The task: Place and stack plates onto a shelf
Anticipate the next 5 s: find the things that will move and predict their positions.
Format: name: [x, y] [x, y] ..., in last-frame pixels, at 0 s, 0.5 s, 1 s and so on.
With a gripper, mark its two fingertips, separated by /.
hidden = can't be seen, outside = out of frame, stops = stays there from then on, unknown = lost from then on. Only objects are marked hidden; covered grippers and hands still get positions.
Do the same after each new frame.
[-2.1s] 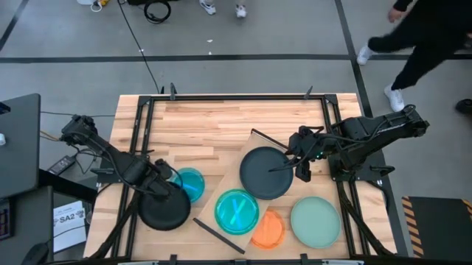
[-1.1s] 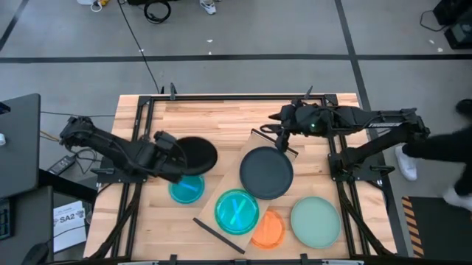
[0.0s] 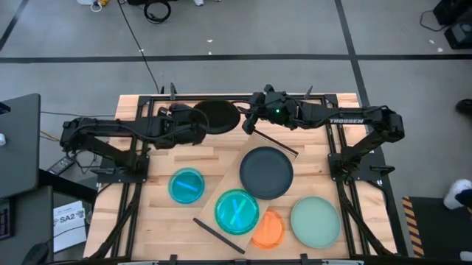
black plate: [216, 117] [221, 114] [223, 115] [224, 113] [226, 107] [235, 93] [254, 110] [264, 138] [274, 166] [271, 174] [267, 171]
robot's left gripper: [191, 113]/[192, 113] [201, 109]/[201, 109] [201, 110]/[202, 110] [200, 109]/[203, 110] [199, 108]/[206, 112] [200, 110]/[206, 114] [202, 114]/[209, 118] stops
robot's right gripper: [238, 107]/[242, 100] [237, 106]/[242, 100] [239, 103]/[240, 102] [239, 103]/[240, 102] [241, 96]/[242, 95] [251, 77]/[252, 76] [265, 95]/[266, 94] [274, 128]/[275, 127] [276, 146]/[276, 145] [272, 155]/[272, 154] [268, 153]/[268, 151]

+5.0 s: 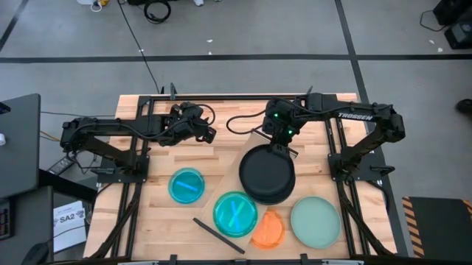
robot's right gripper: [268, 153]/[268, 151] [268, 151]/[268, 149] [268, 152]/[269, 147] [279, 151]/[279, 145] [294, 187]/[291, 179] [297, 212]/[294, 205] [297, 214]/[294, 207] [287, 202]/[285, 195] [291, 203]/[290, 197] [288, 216]/[289, 210] [285, 235]/[286, 228]

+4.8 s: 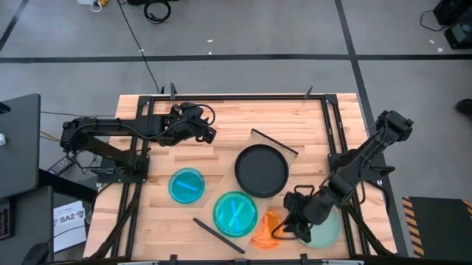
translucent orange plate: [265, 229] [265, 229] [265, 229] [265, 229] [265, 229] [265, 229] [265, 229] [266, 230] [268, 232] [271, 234] [274, 237]
robot's right gripper: [284, 232]/[285, 225] [283, 233]/[285, 226] [283, 224]/[285, 217] [284, 220]/[286, 213] [280, 219]/[283, 212] [278, 219]/[280, 212] [277, 220]/[279, 214] [278, 219]/[279, 216] stops

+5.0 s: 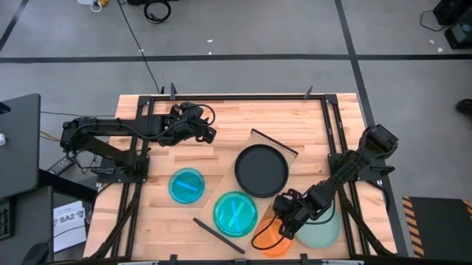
translucent orange plate: [274, 237] [279, 241] [273, 233] [266, 222] [258, 211] [250, 196] [241, 204] [238, 206] [235, 208] [235, 208] [235, 213]
robot's right gripper: [279, 218]/[279, 218] [284, 218]/[284, 218] [293, 221]/[293, 221] [288, 213]/[288, 213] [268, 193]/[268, 193] [261, 178]/[261, 178] [251, 185]/[251, 185] [247, 189]/[247, 189] stops

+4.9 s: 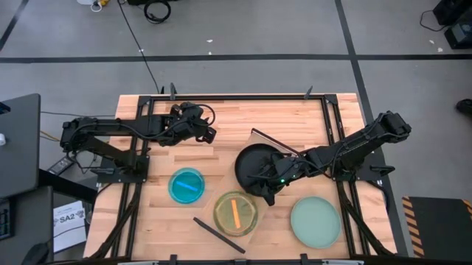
robot's left gripper: [202, 114]/[209, 118] [202, 114]/[209, 118] [202, 115]/[208, 119] [207, 124]/[211, 130] [199, 135]/[203, 142] [185, 149]/[188, 155] [174, 165]/[178, 170] [175, 170]/[179, 174] [175, 171]/[179, 175] [175, 172]/[177, 174] [179, 173]/[179, 173]
robot's right gripper: [246, 191]/[247, 187] [245, 194]/[245, 187] [248, 192]/[247, 184] [267, 183]/[265, 175] [283, 150]/[283, 142] [286, 125]/[289, 119] [286, 120]/[289, 113] stops

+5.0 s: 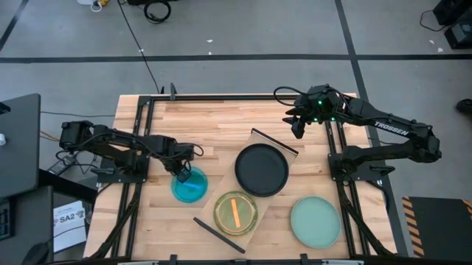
translucent blue plate: [190, 185] [183, 183] [190, 169] [196, 154] [212, 171] [226, 194] [234, 208] stops
robot's left gripper: [179, 173]/[179, 173] [172, 169]/[172, 169] [167, 154]/[167, 154] [178, 141]/[178, 141] [198, 148]/[199, 148] [211, 179]/[211, 179] [220, 193]/[220, 193] [223, 196]/[223, 196] stops

